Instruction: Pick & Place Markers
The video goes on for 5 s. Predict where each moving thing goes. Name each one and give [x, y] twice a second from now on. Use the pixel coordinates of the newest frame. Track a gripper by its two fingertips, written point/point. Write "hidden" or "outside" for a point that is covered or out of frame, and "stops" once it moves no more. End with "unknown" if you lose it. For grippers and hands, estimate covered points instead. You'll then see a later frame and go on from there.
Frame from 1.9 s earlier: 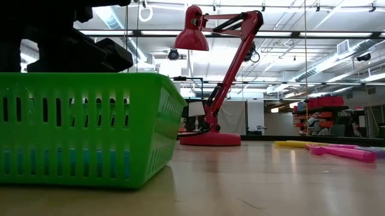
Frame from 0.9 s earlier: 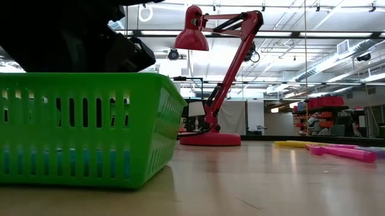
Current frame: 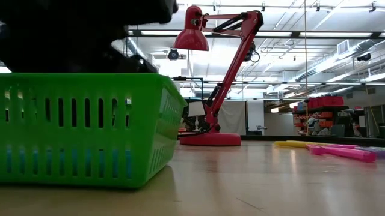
robot's left gripper: [112, 154]/[100, 154] [110, 156]/[97, 157] [93, 176]/[76, 178] [99, 170]/[92, 171] [94, 150]/[94, 150] [82, 141]/[73, 139] [87, 142]/[70, 138] [95, 144]/[74, 139] [102, 168]/[84, 167] [95, 181]/[78, 184] [87, 176]/[77, 177]

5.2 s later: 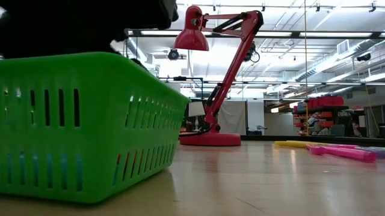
teal marker: hidden [65, 82] [81, 46] [97, 40] hidden hidden hidden hidden hidden hidden hidden
robot's left gripper: [99, 145]/[91, 143] [99, 91]/[92, 85] [111, 59]/[106, 54] [145, 65]/[143, 61] [163, 74]/[161, 71] [135, 92]/[134, 90] [136, 105]/[134, 104] [133, 127]/[132, 125] [131, 132]/[124, 127] [144, 90]/[140, 77] [170, 21]/outside

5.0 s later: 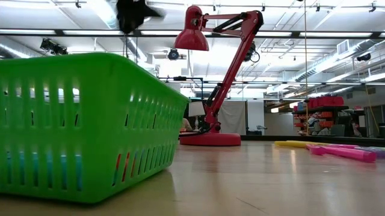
light green marker: [378, 149] [378, 149] [378, 149] [378, 149] [378, 149] [378, 149] [379, 149] [380, 149] [365, 140] [357, 91] hidden
purple marker: [373, 152] [373, 152] [373, 152] [373, 152] [373, 152] [373, 152] [373, 152] [372, 152] [351, 149] [344, 148] [344, 148]
robot's left gripper: [170, 21]/outside outside outside outside outside outside outside outside outside outside outside
robot's right gripper: outside outside outside/[320, 2] [379, 41]/[331, 54] outside/[350, 113] outside/[365, 139] outside/[375, 152] outside/[373, 152] [376, 145]/[374, 145] [372, 82]/[368, 83] outside

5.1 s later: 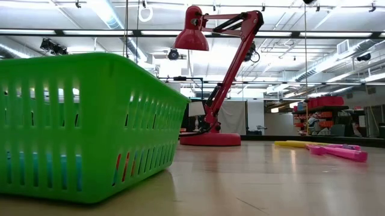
robot's left gripper: outside outside outside outside outside outside outside outside outside outside [129, 28]/[127, 24]

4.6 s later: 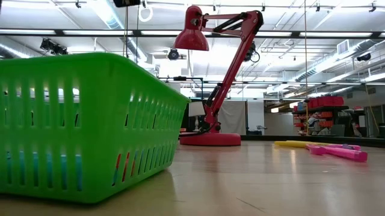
robot's left gripper: [125, 6]/[124, 2] [134, 34]/[132, 30] [122, 83]/[120, 81] [123, 132]/[121, 132] [122, 136]/[115, 135] [126, 126]/[116, 122] [188, 50]/[187, 33] outside outside outside outside
robot's right gripper: outside outside outside outside outside outside outside outside outside outside [369, 1]/[330, 14]

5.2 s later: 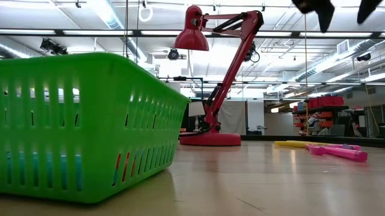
purple marker: [344, 148] [344, 148] [344, 148] [344, 148] [345, 148] [344, 149] [349, 119] [353, 55] hidden hidden hidden
robot's right gripper: [363, 23]/[327, 33] [367, 75]/[330, 79] outside/[348, 122] [383, 137]/[342, 136] outside/[346, 154] [356, 155]/[346, 154] [362, 133]/[360, 132] [365, 55]/[363, 56] [362, 4]/[360, 5] outside outside

